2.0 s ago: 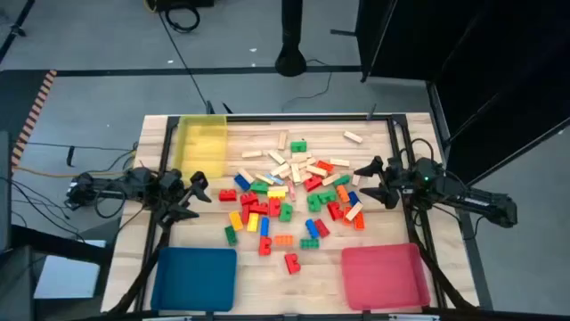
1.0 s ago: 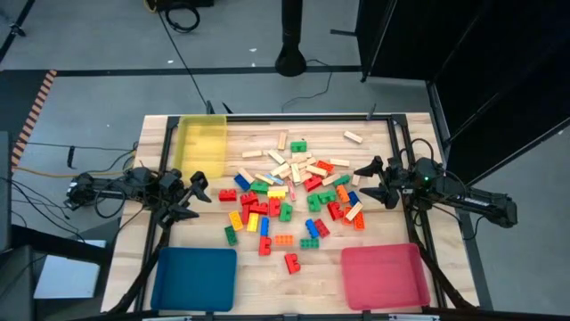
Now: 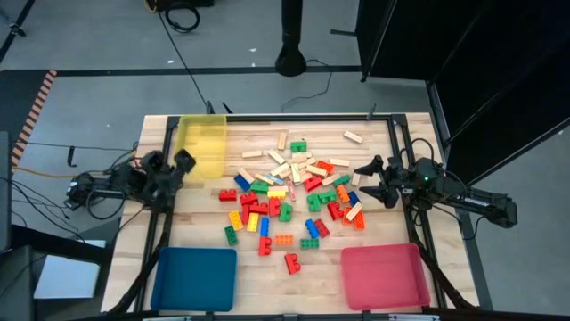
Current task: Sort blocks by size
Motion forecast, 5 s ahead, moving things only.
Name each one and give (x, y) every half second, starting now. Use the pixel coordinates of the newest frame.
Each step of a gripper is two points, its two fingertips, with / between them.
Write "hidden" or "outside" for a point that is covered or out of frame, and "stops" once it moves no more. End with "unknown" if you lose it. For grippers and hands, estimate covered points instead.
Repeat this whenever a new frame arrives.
robot's left gripper: (196, 159)/(186, 171) (210, 148)/(208, 155) (225, 176)/(231, 191) (226, 190)/(228, 204) (229, 189)/(231, 203) (230, 191)/(232, 203) (238, 195)/(240, 203) (233, 170)/(237, 176) (196, 149)/(199, 151) (221, 164)/(223, 169) (228, 205)/(226, 213)
robot's right gripper: (358, 186)/(354, 169) (379, 147)/(379, 132) (375, 147)/(378, 132) (372, 149)/(374, 135) (372, 148)/(374, 135) (372, 148)/(374, 135) (371, 148)/(373, 136) stops

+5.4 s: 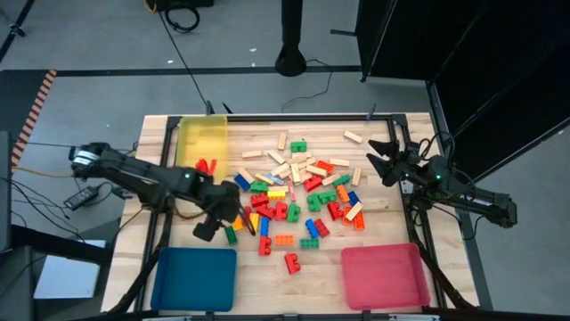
yellow toy brick: (236, 220) (236, 220) (237, 221) (240, 221) (243, 220) (245, 219) (244, 212) (213, 255) (202, 285) stops
robot's left gripper: (232, 216)/(225, 227) (236, 207)/(227, 219) (242, 210)/(232, 221) (242, 212)/(233, 221) (243, 220)/(234, 228) (243, 220)/(238, 224) (242, 212)/(240, 216) (212, 255)/(212, 260) (201, 271)/(200, 287) (221, 230)/(216, 245) (232, 224)/(223, 236)

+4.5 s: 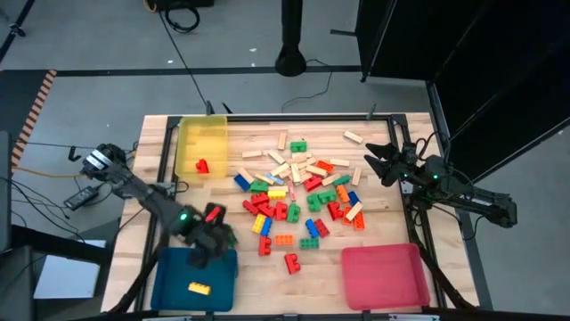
green toy brick: (230, 236) (230, 236) (230, 236) (235, 231) (240, 226) (220, 253) (208, 274) stops
robot's left gripper: (221, 230)/(216, 245) (232, 224)/(223, 236) (233, 231)/(224, 240) (233, 233)/(227, 238) (241, 217)/(237, 224) (216, 253)/(215, 261) (207, 263)/(205, 282) (238, 209)/(237, 226) (249, 199)/(248, 214) (257, 207)/(256, 215) (259, 203)/(259, 203)

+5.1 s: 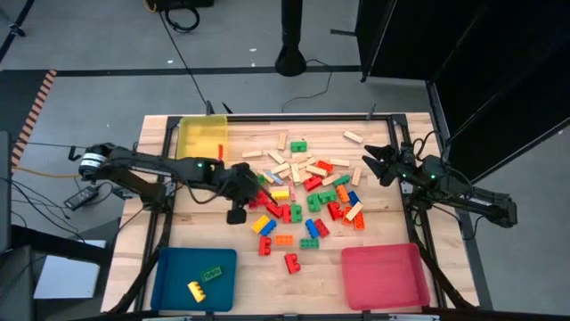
robot's left gripper: (254, 200)/(254, 200) (249, 180)/(249, 180) (260, 187)/(263, 191) (246, 190)/(254, 195) (243, 178)/(253, 178) (240, 186)/(250, 183) (237, 178)/(246, 174) (236, 182)/(248, 176) (234, 182)/(246, 177) (236, 187)/(247, 181) (244, 185)/(249, 182)

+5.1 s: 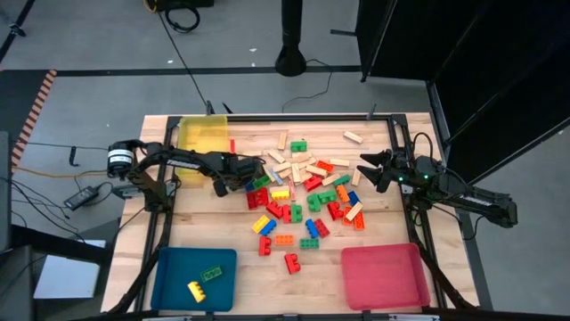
blue toy brick: (248, 184) (252, 183) (243, 218) (230, 254) (219, 276) (214, 286) stops
robot's left gripper: (246, 185)/(251, 183) (250, 180)/(255, 178) (246, 217)/(246, 219) (224, 262)/(224, 268) (212, 268)/(212, 276) (210, 269)/(210, 281) (211, 268)/(211, 281) (210, 268)/(211, 281) (210, 268)/(211, 281) (211, 268)/(212, 280) (216, 272)/(216, 284)
robot's right gripper: (357, 166)/(360, 155) (357, 166)/(360, 156) (358, 164)/(360, 155) (358, 163)/(360, 156) (367, 154)/(365, 145) (357, 158)/(367, 142) (342, 192)/(355, 175) (339, 200)/(352, 184) (336, 203)/(347, 190) (340, 200)/(343, 196) (321, 184)/(324, 179)

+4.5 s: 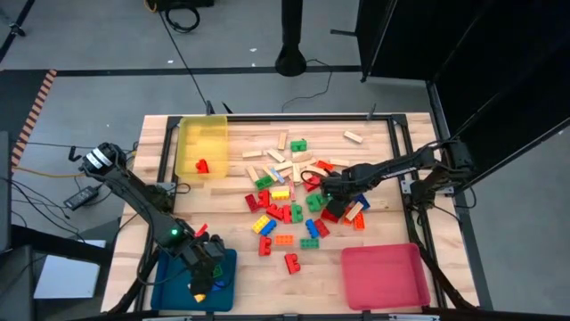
orange toy brick: hidden hidden hidden (232, 222) (228, 246) (225, 267) (229, 274) stops
robot's left gripper: (211, 268)/(212, 280) (216, 272)/(216, 284) (225, 192)/(225, 202) (213, 159)/(215, 170) stops
robot's right gripper: (340, 200)/(343, 196) (321, 184)/(324, 179) (272, 194)/(273, 188) (228, 232)/(228, 225) (215, 272)/(212, 266) (223, 278)/(215, 263) (253, 194)/(249, 178) (291, 139)/(290, 125) (297, 144)/(295, 131) (299, 154)/(296, 142) (301, 149)/(300, 145)

